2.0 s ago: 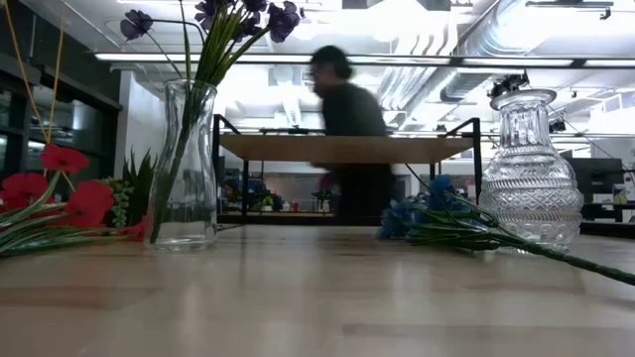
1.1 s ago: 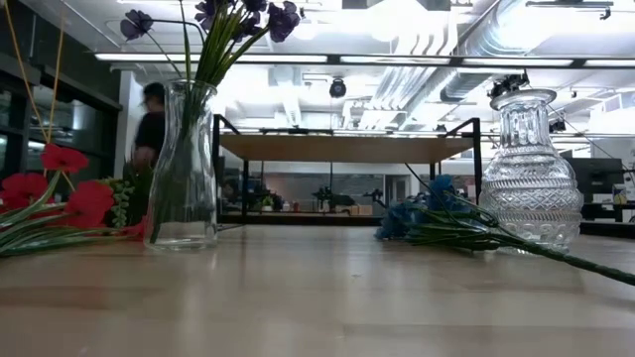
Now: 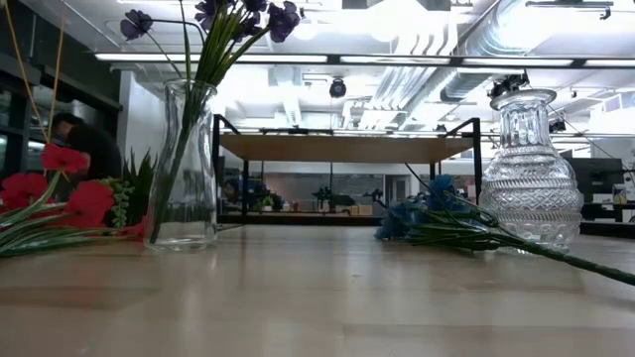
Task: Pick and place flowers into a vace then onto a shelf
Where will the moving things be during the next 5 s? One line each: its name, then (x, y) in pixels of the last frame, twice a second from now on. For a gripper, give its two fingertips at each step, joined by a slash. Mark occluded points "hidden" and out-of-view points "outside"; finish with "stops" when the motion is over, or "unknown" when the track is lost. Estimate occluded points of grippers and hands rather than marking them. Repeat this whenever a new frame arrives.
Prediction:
green leafy flower stem: hidden hidden hidden hidden hidden hidden hidden (152, 16) (154, 29) (155, 34) (161, 36)

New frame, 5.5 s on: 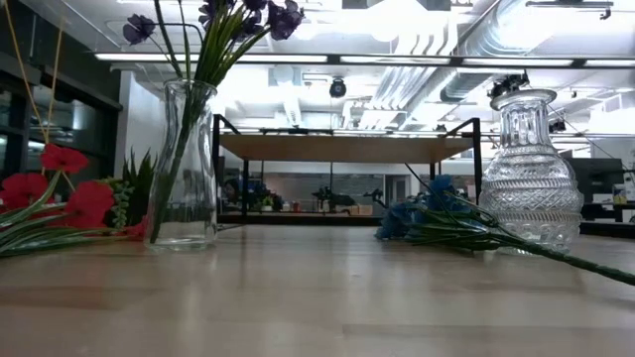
green leafy flower stem: (168, 39) (166, 44) (169, 54) (168, 60) (169, 69) (171, 82) (174, 100) (174, 104) (172, 98) (170, 92) (169, 91)
robot's left gripper: outside outside outside outside outside (173, 6)/outside (171, 10)/outside (166, 8)/outside (142, 13)/(140, 4) (122, 3)/outside (110, 16)/(104, 9)

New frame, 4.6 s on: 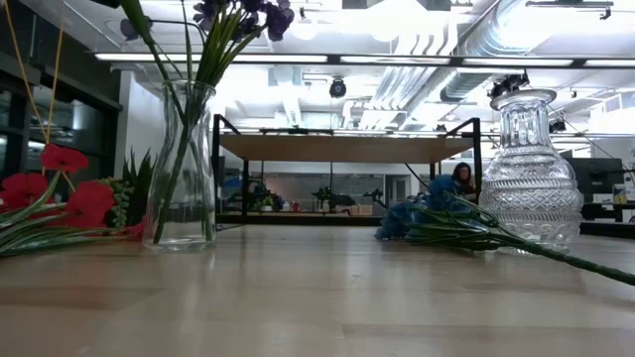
robot's left gripper: (122, 4)/outside (107, 16)/(100, 9) outside outside outside outside outside outside outside outside outside

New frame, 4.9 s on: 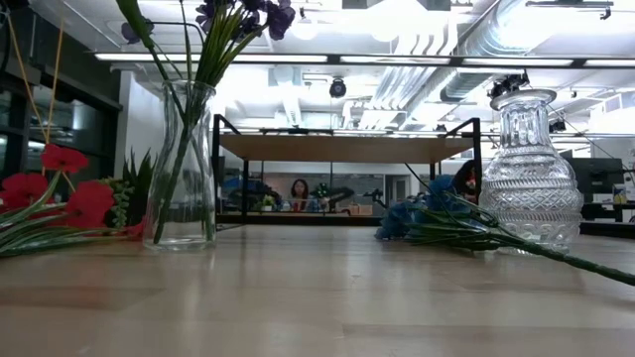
robot's right gripper: outside outside outside outside outside/(581, 20) (596, 139)/(609, 144) (544, 201)/(560, 192) (511, 198)/(528, 190) (514, 198)/(529, 189) (520, 239)/(541, 218) (540, 300)/(556, 270)

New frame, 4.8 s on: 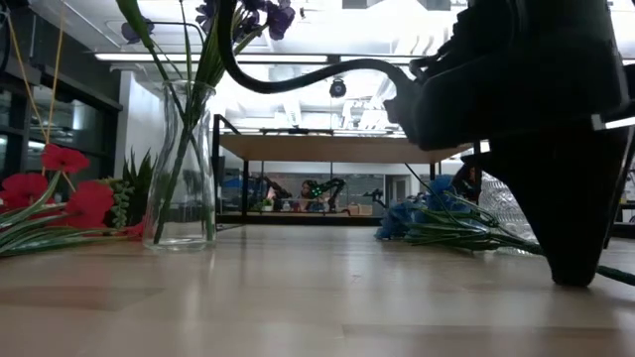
blue flower bunch: (466, 228) (466, 228) (465, 229) (415, 231) (379, 232) (363, 231) (377, 185) (380, 161) (366, 122) (345, 63) (324, 21)
robot's right gripper: (581, 306)/(595, 273) (519, 324)/(536, 294) (518, 341)/(532, 313) (510, 335)/(517, 323) (535, 333)/(536, 332) (532, 294)/(533, 294) (528, 188)/(528, 188) (514, 155)/(514, 155) (465, 110)/(465, 110) outside outside

